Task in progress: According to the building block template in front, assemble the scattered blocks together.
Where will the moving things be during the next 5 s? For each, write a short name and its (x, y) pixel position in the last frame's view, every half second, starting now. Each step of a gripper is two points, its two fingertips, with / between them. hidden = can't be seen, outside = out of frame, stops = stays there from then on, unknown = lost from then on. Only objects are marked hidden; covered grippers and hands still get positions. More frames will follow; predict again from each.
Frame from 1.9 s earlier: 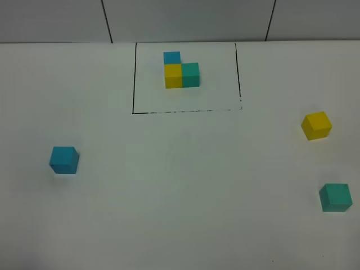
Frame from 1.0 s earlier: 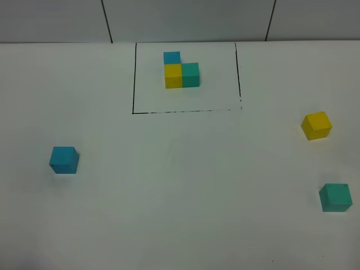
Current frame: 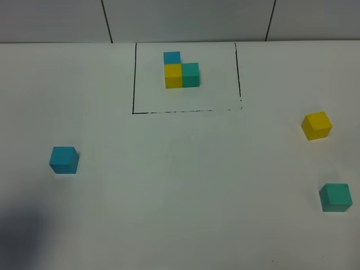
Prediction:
blue cube: (64, 160) (64, 160) (64, 160) (65, 160) (98, 141) (131, 123) (164, 105) (172, 118) (179, 123) stops
left gripper: outside (39, 163)/(1, 159) (70, 157)/(26, 151) (81, 165)/(40, 161) (107, 151)/(81, 140) (134, 136)/(122, 120) (160, 122)/(164, 100) (167, 134)/(172, 111) (174, 139)/(180, 116) (175, 138)/(182, 115) (177, 140)/(183, 111)

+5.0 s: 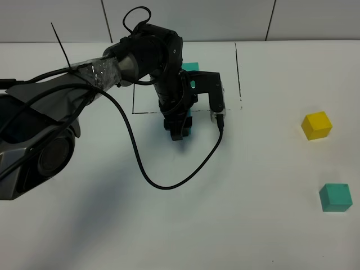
left gripper: (177, 140)/(183, 111) (152, 114)/(148, 88) (128, 88)/(112, 65) (103, 63)/(77, 41) outside outside outside outside outside outside outside

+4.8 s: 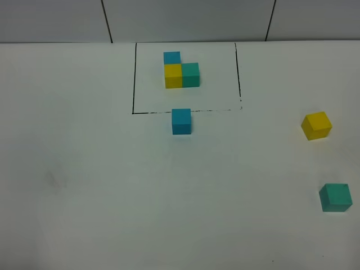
right gripper: outside outside outside outside outside outside outside (337, 161)/(359, 155) (315, 146)/(350, 137) (297, 135)/(341, 124) (300, 137)/(334, 129)

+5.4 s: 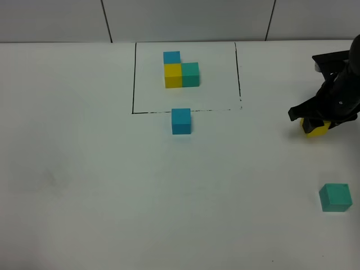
yellow cube: (316, 123) (252, 140) (210, 156) (188, 155) (187, 153) (186, 149) (184, 146) (182, 142) stops
right gripper: (307, 132)/(330, 127) (240, 148)/(265, 144) (198, 164)/(223, 163) (176, 163)/(201, 161) (174, 161)/(199, 158) (173, 158)/(197, 156) (172, 155)/(196, 153) (170, 151)/(194, 149) (171, 149)/(195, 147) stops

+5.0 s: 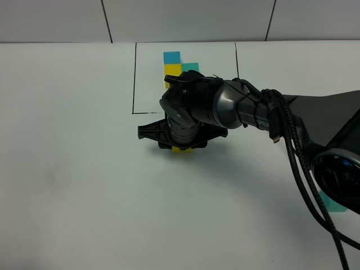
right gripper: (169, 148)/(193, 147) (168, 147)/(194, 147) (159, 137)/(212, 131) (190, 138)/(260, 129) (266, 160)/(331, 153) (311, 184)/(359, 181) (314, 196)/(359, 192) (319, 201)/(359, 196) (319, 204)/(359, 198) (321, 208)/(358, 203) (327, 211)/(354, 207)

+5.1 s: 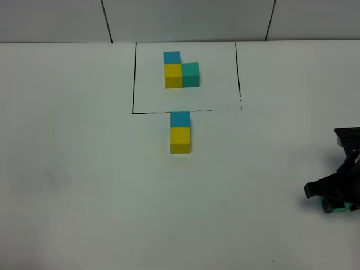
green cube: (336, 197) hidden (228, 134) (213, 137) (209, 140) (208, 141) (208, 141) (207, 140) (207, 140) (206, 140) (204, 140)
right gripper: (328, 211)/(354, 208) (298, 181)/(305, 162) (246, 152)/(241, 127) (227, 153)/(224, 128) (220, 156)/(218, 131) (218, 158)/(217, 132) (217, 160)/(216, 133) (217, 160)/(215, 134) (216, 160)/(214, 134) (215, 161)/(213, 134) (212, 161)/(211, 134)

